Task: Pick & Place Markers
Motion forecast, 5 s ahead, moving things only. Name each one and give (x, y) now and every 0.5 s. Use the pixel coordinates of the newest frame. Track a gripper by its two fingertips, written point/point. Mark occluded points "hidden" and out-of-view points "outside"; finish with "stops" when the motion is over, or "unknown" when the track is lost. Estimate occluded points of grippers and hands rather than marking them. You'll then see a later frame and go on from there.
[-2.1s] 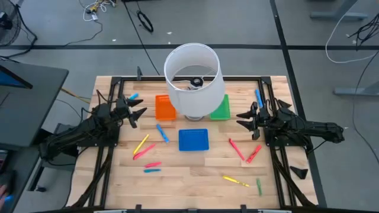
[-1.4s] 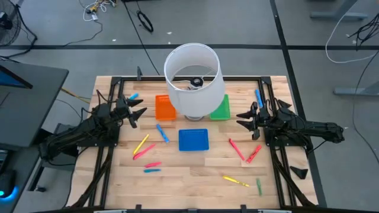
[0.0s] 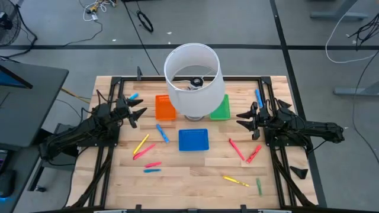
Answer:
robot's right gripper: (236, 121)/(236, 116) (237, 121)/(237, 116) (238, 114)/(238, 110) (243, 100)/(246, 96) (246, 96)/(250, 94) (242, 110)/(245, 109) (246, 128)/(249, 126) (253, 141)/(256, 138) (250, 146)/(253, 143) (247, 145)/(250, 142) (246, 149)/(249, 146)

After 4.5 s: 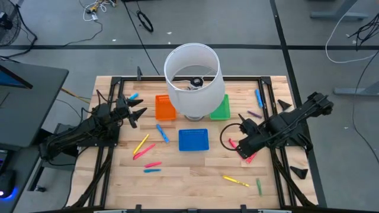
robot's right gripper: (247, 145)/(250, 142) (246, 149)/(249, 146) (242, 153)/(246, 151) (241, 154)/(244, 152) (237, 156)/(240, 153) (236, 155)/(236, 154) (238, 153)/(238, 153) (240, 152)/(240, 152) (243, 151)/(243, 151) (247, 151)/(247, 151) (248, 152)/(248, 152)

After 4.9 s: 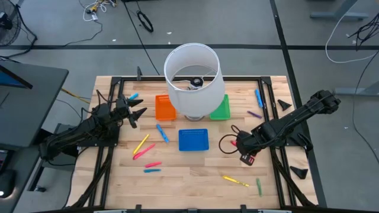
robot's right gripper: (248, 152)/(248, 152) (248, 152)/(248, 151) (239, 148)/(239, 147) (228, 144)/(228, 144) (214, 141)/(214, 141) (202, 139)/(202, 139) (201, 137)/(201, 136) (199, 136)/(199, 136) (199, 138)/(199, 135) (199, 139)/(199, 134) (197, 142)/(198, 137)

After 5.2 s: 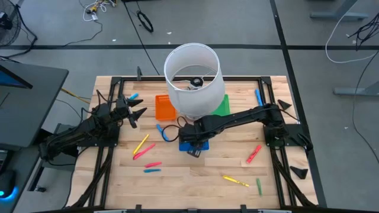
robot's right gripper: (196, 142)/(198, 137) (201, 152)/(204, 147) (220, 166)/(222, 160) (235, 179)/(236, 173) (243, 186)/(244, 180) (242, 186)/(243, 180) (241, 184)/(242, 178) (238, 185)/(239, 179) (238, 181)/(238, 179) (238, 181)/(238, 181) (241, 179)/(241, 178)

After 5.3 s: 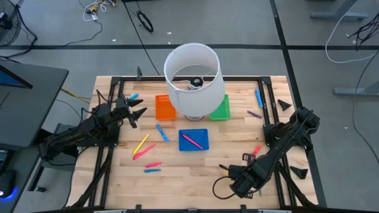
yellow marker: (238, 177) hidden hidden hidden (197, 145) (195, 143) stops
robot's right gripper: (244, 177)/(244, 177) (246, 178)/(246, 178) (235, 169)/(235, 168) (219, 158)/(219, 158) (204, 150)/(204, 150) (199, 143)/(199, 143) (197, 142)/(197, 142) (198, 143)/(198, 142) (196, 145)/(198, 140) stops

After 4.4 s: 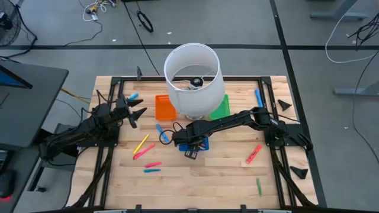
robot's right gripper: (194, 146)/(196, 140) (195, 145)/(197, 140) (195, 144)/(198, 138) (200, 149)/(202, 143) (212, 153)/(214, 148) (227, 155)/(231, 151) (233, 153)/(239, 151) (243, 154)/(249, 155) (251, 158)/(257, 159) stops

